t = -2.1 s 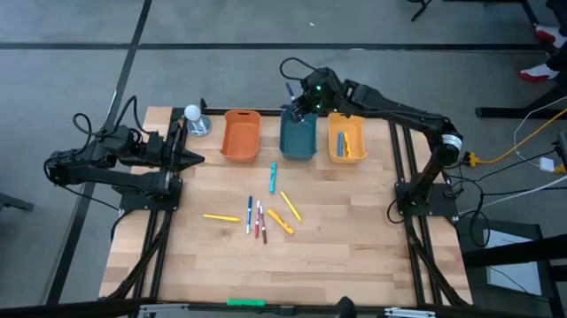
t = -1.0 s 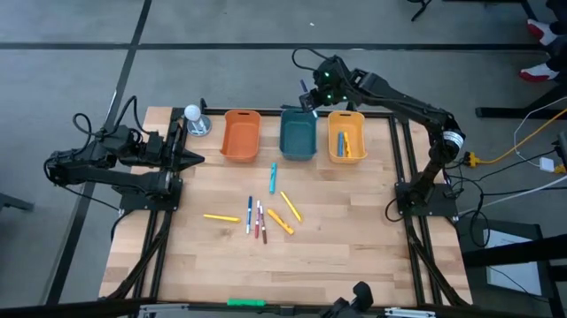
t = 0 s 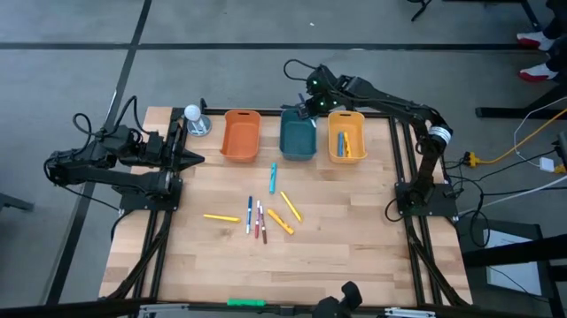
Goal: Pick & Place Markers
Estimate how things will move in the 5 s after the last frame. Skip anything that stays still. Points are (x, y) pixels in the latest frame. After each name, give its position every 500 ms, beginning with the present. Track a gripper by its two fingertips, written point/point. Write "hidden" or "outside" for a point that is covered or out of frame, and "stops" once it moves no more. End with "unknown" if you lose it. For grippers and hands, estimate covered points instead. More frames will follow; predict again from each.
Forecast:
blue and white marker: (307, 110) (305, 119) (303, 128) (301, 134) (301, 139) stops
robot's right gripper: (307, 109)/(308, 109) (304, 118)/(306, 118) (302, 126)/(303, 126) (301, 132)/(302, 131) (301, 136)/(302, 136) (300, 139)/(302, 138) (298, 140)/(304, 138) (295, 135)/(301, 133) (296, 123)/(302, 120) (294, 123)/(301, 119) (294, 128)/(300, 123)

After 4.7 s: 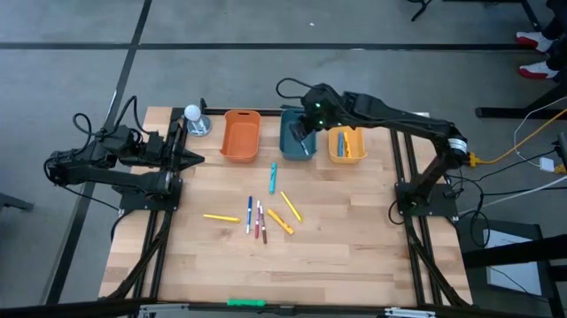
robot's right gripper: (294, 124)/(300, 120) (292, 136)/(297, 131) (287, 160)/(292, 154) (287, 168)/(291, 162) (286, 171)/(291, 165) (281, 175)/(286, 170) (272, 165)/(277, 160) (271, 163)/(276, 158) (272, 168)/(277, 162) (277, 184)/(281, 177) (289, 192)/(293, 186)

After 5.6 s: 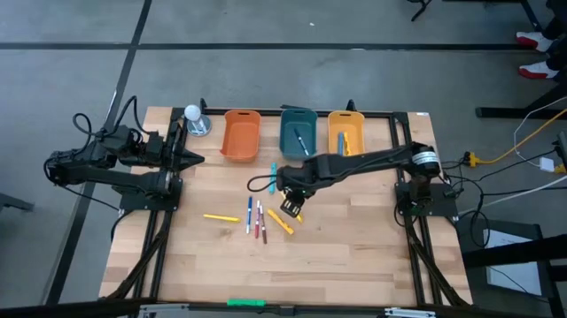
robot's right gripper: (291, 199)/(295, 192) (292, 203)/(296, 197) (291, 206)/(295, 200) (289, 204)/(294, 198) (289, 208)/(294, 203) (291, 206)/(293, 204) (292, 209)/(292, 209) (286, 204)/(288, 201) stops

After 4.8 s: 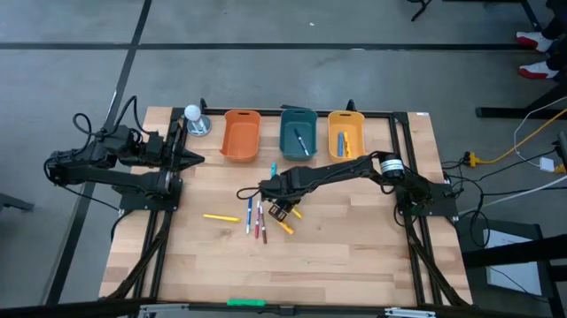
thin yellow marker: (290, 204) (290, 204) (290, 204) (290, 204) (290, 204) (290, 204) (291, 202) (291, 202) (291, 202) (288, 199) (285, 184)
robot's right gripper: (286, 203)/(290, 197) (284, 206)/(288, 200) (282, 209)/(290, 198) (283, 210)/(291, 199) (286, 210)/(293, 200) (287, 211)/(294, 200) (290, 208)/(292, 205) (290, 207)/(291, 206) (290, 206)/(291, 205) (287, 204)/(288, 203) (284, 186)/(285, 185)

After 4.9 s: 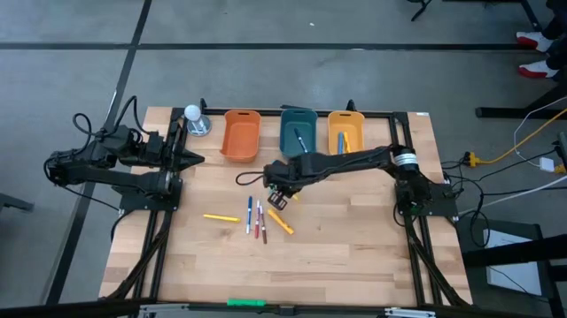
thin yellow marker: (285, 187) (286, 172) (284, 157) (290, 145) (299, 132) (304, 130) (304, 133) stops
robot's left gripper: (206, 159)/(206, 160) (206, 159)/(206, 160) (206, 159)/(206, 160) (206, 159)/(206, 160) (206, 159)/(206, 160) (207, 159)/(206, 160) (207, 159)/(206, 160) (207, 159)/(206, 160) (206, 159)/(206, 160) (201, 135)/(200, 136) (216, 123)/(215, 136)
robot's right gripper: (284, 189)/(285, 188) (283, 174)/(284, 173) (285, 160)/(286, 159) (291, 147)/(292, 146) (300, 135)/(301, 133) (307, 130)/(308, 129) (304, 137)/(304, 136) stops

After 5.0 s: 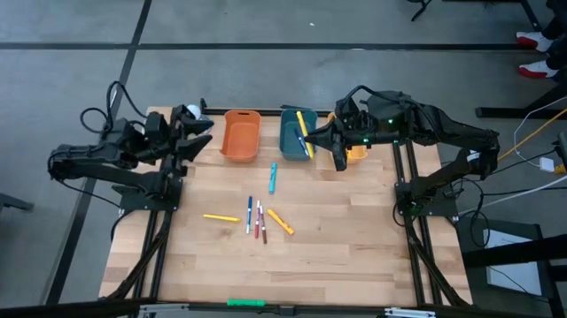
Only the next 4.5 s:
thin yellow marker: (306, 134) (304, 135) (304, 136) (301, 137) (299, 138) (296, 140) (295, 140) (294, 140) (292, 138) (291, 135)
robot's left gripper: (216, 123)/(215, 136) (230, 118)/(229, 136) (246, 108)/(244, 126) (271, 107)/(270, 124) (288, 113)/(286, 130) (296, 120)/(292, 136) (295, 121)/(293, 135) (294, 129)/(294, 131) stops
robot's right gripper: (305, 138)/(305, 137) (304, 139)/(304, 137) (304, 140)/(304, 138) (303, 141)/(303, 139) (297, 143)/(298, 141) (296, 143)/(296, 141) (294, 144)/(294, 142) (293, 143)/(293, 141) (293, 143)/(293, 139) (292, 146)/(293, 134)

